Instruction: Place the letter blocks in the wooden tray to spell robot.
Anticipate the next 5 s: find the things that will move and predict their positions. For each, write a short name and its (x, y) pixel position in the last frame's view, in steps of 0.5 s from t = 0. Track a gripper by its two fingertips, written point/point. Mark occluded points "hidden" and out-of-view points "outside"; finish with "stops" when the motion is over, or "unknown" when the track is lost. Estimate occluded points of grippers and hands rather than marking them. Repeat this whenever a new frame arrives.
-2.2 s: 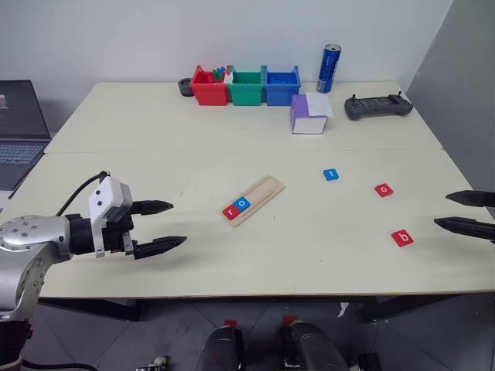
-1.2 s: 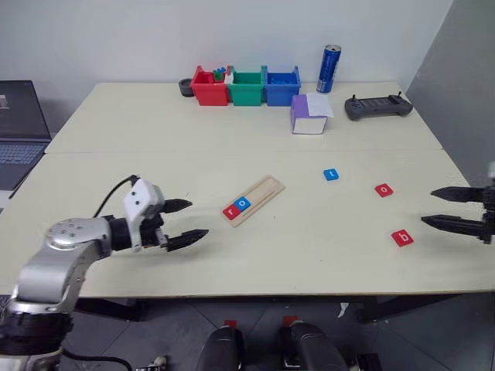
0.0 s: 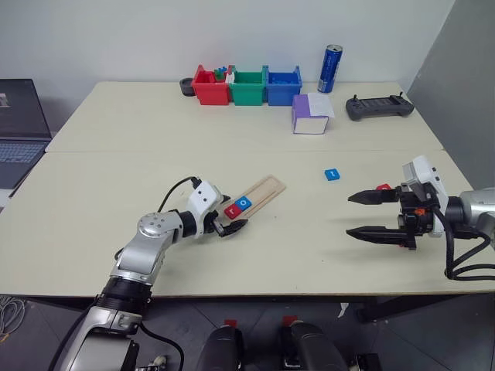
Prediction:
wooden tray: (254, 201) (254, 201) (255, 201) (257, 201) (261, 205) (289, 225) (308, 235) stops
red letter r block: (233, 212) (233, 212) (234, 212) (236, 212) (238, 214) (261, 225) (278, 232) (282, 233) (282, 235) stops
blue letter o block: (243, 204) (243, 204) (244, 204) (246, 204) (250, 207) (276, 223) (294, 232) stops
left gripper: (230, 198)/(248, 220) (233, 198)/(250, 220) (235, 198)/(253, 219) (236, 199)/(254, 219) (239, 202)/(255, 222) (266, 215)/(274, 240) (286, 221)/(290, 249) (290, 222)/(294, 253) (284, 221)/(287, 254) (262, 208)/(265, 241) (231, 193)/(235, 227)
right gripper: (347, 199)/(346, 231) (346, 200)/(344, 232) (342, 203)/(341, 235) (342, 203)/(340, 235) (342, 205)/(340, 237) (358, 225)/(355, 259) (371, 235)/(365, 269) (373, 233)/(366, 266) (379, 224)/(370, 256) (408, 217)/(391, 241) (439, 219)/(410, 231)

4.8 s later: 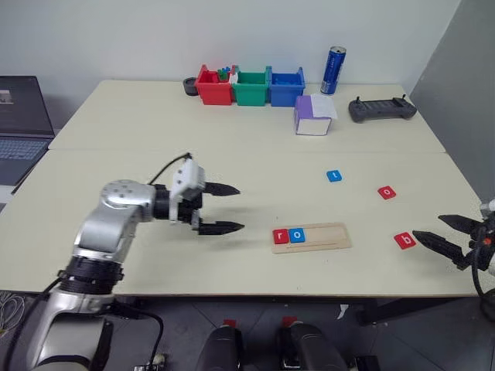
red letter b block: (405, 240) (403, 240) (404, 240) (404, 240) (404, 240) (404, 240) (404, 240) (403, 240) (402, 240) (390, 237) (382, 233)
left gripper: (241, 192)/(244, 226) (217, 193)/(220, 228) (224, 195)/(230, 229) (224, 209)/(227, 245) (220, 209)/(221, 245) (216, 208)/(218, 245) (214, 207)/(216, 243) (213, 209)/(215, 245) stops
right gripper: (438, 216)/(412, 231) (440, 222)/(408, 230) (433, 223)/(401, 230) (428, 219)/(397, 227) (429, 216)/(398, 224) (427, 218)/(397, 226) (424, 232)/(394, 239) (420, 238)/(394, 243) (412, 240)/(394, 243) (399, 233)/(385, 239) (395, 219)/(381, 234)

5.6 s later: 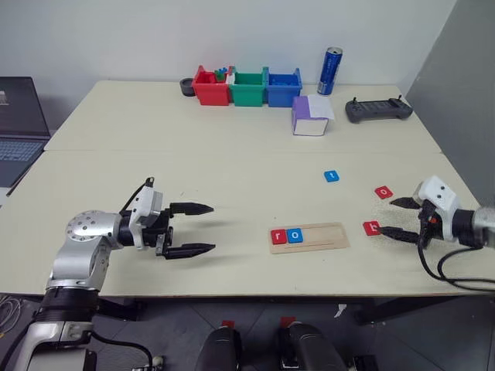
red letter b block: (372, 228) (376, 230) (372, 228) (358, 224) (334, 221) (324, 225) (313, 229) (309, 230) stops
left gripper: (214, 209)/(216, 246) (217, 205)/(220, 243) (220, 210)/(222, 248) (221, 214)/(222, 253) stops
right gripper: (389, 202)/(377, 229) (378, 213)/(382, 242) (374, 218)/(378, 241) (359, 216)/(362, 232) (334, 212)/(339, 229) (324, 216)/(329, 233) (313, 221)/(318, 237) (309, 221)/(314, 237) stops

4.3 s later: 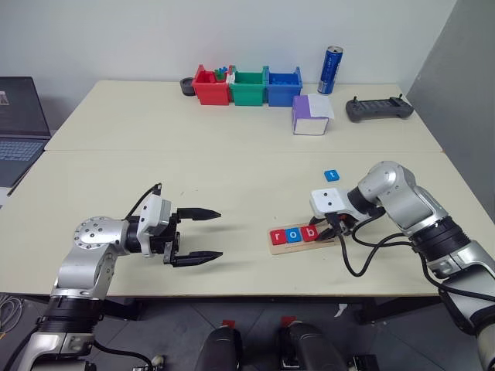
right gripper: (309, 224)/(315, 240) (309, 225)/(315, 240) (307, 224)/(313, 240) (305, 217)/(315, 245) (309, 213)/(318, 243) (313, 230)/(314, 241) (308, 232)/(308, 237) (311, 221)/(311, 225) (359, 178)/(352, 189) (395, 176)/(377, 193) (409, 179)/(383, 198)

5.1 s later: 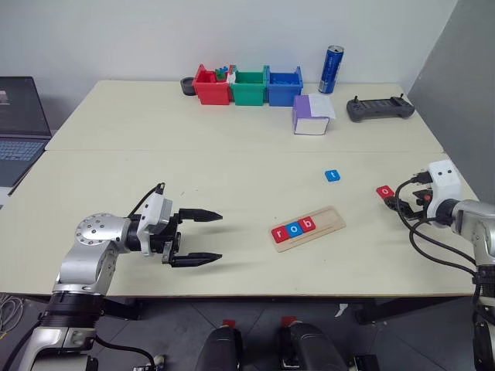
red letter o block: (384, 192) (384, 192) (384, 192) (379, 207) (374, 223) (375, 224) (375, 225) (375, 226) (372, 225) (354, 220) (326, 215)
right gripper: (411, 179)/(384, 199) (402, 183)/(377, 192) (393, 185)/(370, 193) (388, 202)/(369, 209) (383, 219)/(367, 226) (381, 217)/(370, 229) (378, 214)/(374, 234) (374, 210)/(377, 239) (373, 215)/(375, 234) (355, 212)/(358, 228) (326, 206)/(331, 221)

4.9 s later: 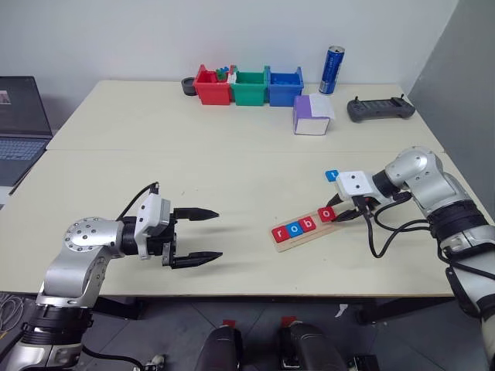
red letter r block: (280, 233) (280, 233) (279, 233) (279, 233) (279, 233) (278, 233) (278, 233) (278, 232) (277, 231) (273, 225) (271, 220)
blue letter o block: (294, 229) (293, 229) (293, 229) (293, 229) (293, 229) (292, 229) (292, 229) (292, 228) (292, 228) (288, 225) (287, 221)
red letter o block: (326, 214) (323, 217) (321, 219) (318, 219) (317, 219) (319, 221) stops
right gripper: (326, 206)/(332, 221) (323, 208)/(329, 223) (320, 210)/(326, 225) (317, 210)/(324, 225) (316, 210)/(323, 225) (313, 202)/(327, 230) (318, 204)/(329, 234) (314, 209)/(324, 238) (312, 212)/(319, 239) (311, 214)/(313, 241) (311, 212)/(310, 239)

